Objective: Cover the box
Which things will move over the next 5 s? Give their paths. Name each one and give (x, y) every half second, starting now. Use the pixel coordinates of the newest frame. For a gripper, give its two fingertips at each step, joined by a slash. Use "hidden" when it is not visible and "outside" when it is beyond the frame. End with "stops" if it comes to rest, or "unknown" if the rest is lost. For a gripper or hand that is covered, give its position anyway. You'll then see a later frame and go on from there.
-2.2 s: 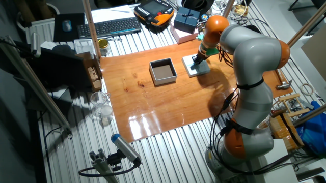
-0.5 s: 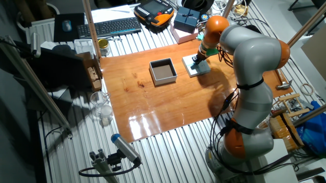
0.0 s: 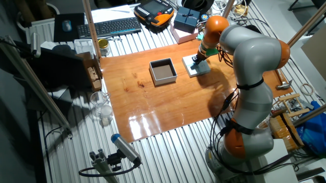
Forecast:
white box lid with blue bow: (196, 66) (196, 65) (196, 64) (196, 64) (197, 64) (196, 63) (195, 61) (192, 61) (190, 61) (188, 61) (187, 61)
gripper: (196, 63)/(196, 63) (196, 62)/(196, 62) (196, 61)/(196, 61) (196, 61)/(196, 61) (196, 61)/(196, 61) (196, 61)/(196, 61) (194, 59)/(195, 59) (193, 58)/(193, 58) (189, 59)/(190, 59) (187, 59)/(187, 58) (186, 59)/(186, 59)

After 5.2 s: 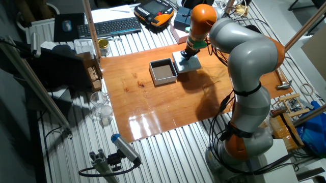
white box lid with blue bow: (186, 62) (186, 61) (186, 62) (184, 61) (179, 61) (173, 63) (168, 65) (166, 66) (164, 67) stops
gripper: (186, 59)/(186, 59) (186, 59)/(186, 59) (186, 59)/(186, 59) (185, 58)/(185, 58) (179, 58)/(180, 58) (172, 60)/(173, 60) (167, 62)/(167, 62) (165, 64)/(165, 64) stops

